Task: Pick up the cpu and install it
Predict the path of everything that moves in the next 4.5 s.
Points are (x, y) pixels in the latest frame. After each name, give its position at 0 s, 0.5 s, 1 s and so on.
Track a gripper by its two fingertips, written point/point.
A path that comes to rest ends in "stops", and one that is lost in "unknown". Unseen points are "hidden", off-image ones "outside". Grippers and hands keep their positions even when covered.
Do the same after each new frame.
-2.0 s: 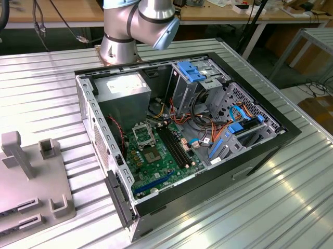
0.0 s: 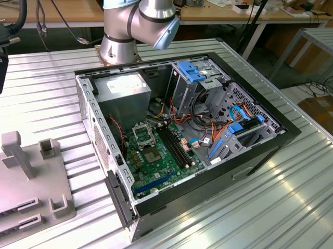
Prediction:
gripper: outside outside outside outside outside outside (1, 112)/outside (3, 113)/outside (6, 113)/outside (10, 113)/outside

